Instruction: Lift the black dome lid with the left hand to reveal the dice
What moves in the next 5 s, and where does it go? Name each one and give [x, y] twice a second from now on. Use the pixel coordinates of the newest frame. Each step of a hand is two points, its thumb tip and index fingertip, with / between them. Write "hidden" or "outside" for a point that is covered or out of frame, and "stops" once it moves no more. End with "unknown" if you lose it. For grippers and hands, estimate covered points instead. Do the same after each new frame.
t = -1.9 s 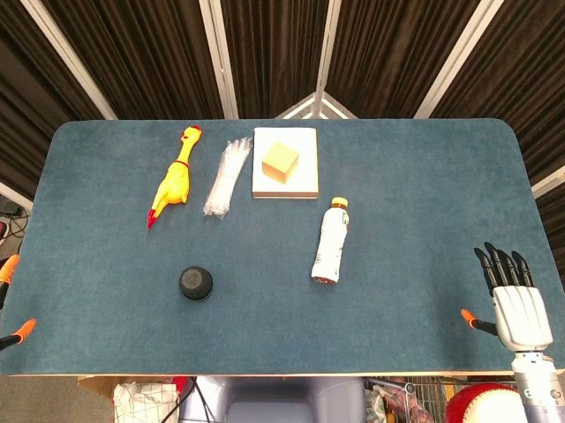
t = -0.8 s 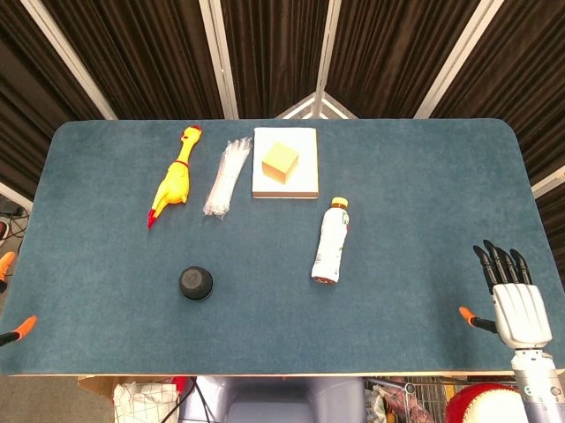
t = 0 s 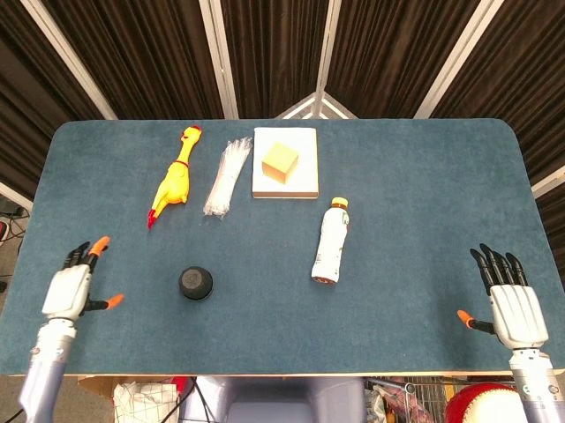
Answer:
black dome lid: [196, 283] [196, 283] [196, 283] [196, 283] [196, 283] [197, 283] [197, 284] [195, 284] [189, 276] [201, 268] [186, 258]
black round dice tray: [197, 284] [197, 284] [197, 284] [197, 284] [197, 284] [197, 284] [198, 285] [197, 285] [191, 277] [203, 269] [187, 259]
left robot hand: [123, 295]/[109, 237] [166, 301]/[154, 245] [182, 304]/[172, 248] [193, 306]/[185, 251] [200, 307]/[192, 252] [203, 305]/[195, 251] [203, 304]/[196, 251] [202, 304]/[195, 251] [197, 295]/[189, 246] [209, 289]/[203, 240] [195, 281]/[189, 231]

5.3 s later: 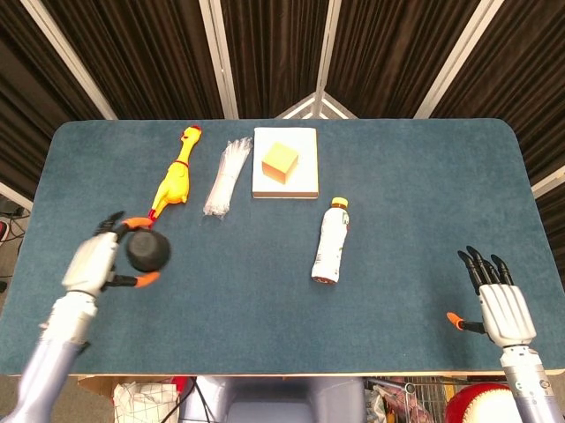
black dome lid: [147, 250] [194, 263] [119, 247] [152, 258] [131, 246] [145, 249] [126, 263] [114, 265] [109, 260] [155, 266] [162, 263]
black round dice tray: [149, 251] [196, 264] [124, 249] [155, 259] [135, 247] [149, 249] [129, 264] [119, 266] [114, 261] [158, 267] [164, 264]
left robot hand: [159, 274]/[152, 222] [203, 288]/[201, 238] [133, 271]/[125, 220] [163, 282]/[158, 234] [144, 271]/[139, 222] [158, 274]/[153, 225] [137, 285]/[132, 243] [127, 289]/[123, 243] [123, 286]/[118, 236] [165, 286]/[160, 247] [172, 282]/[165, 245]
right robot hand: [448, 314]/[458, 251] [449, 314]/[460, 252] [448, 318]/[458, 256] [446, 315]/[455, 254] [443, 316]/[453, 255] [441, 317]/[449, 256] [438, 318]/[445, 256] stops

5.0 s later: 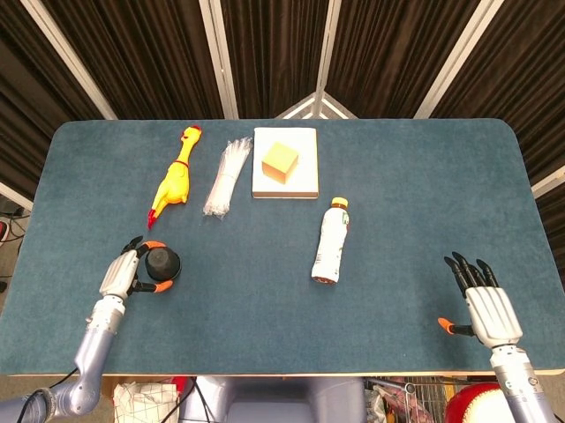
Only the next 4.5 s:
black dome lid: [162, 263] [166, 266] [163, 268] [161, 269] [161, 269] [162, 270] [163, 265] [181, 262] [209, 265] [213, 268]
left robot hand: [172, 282]/[165, 245] [173, 284]/[169, 246] [169, 284]/[167, 245] [165, 283]/[162, 242] [159, 284]/[155, 240] [161, 282]/[156, 239] [163, 277]/[158, 234] [180, 274]/[176, 233] [206, 281]/[204, 235] [208, 290]/[206, 234]

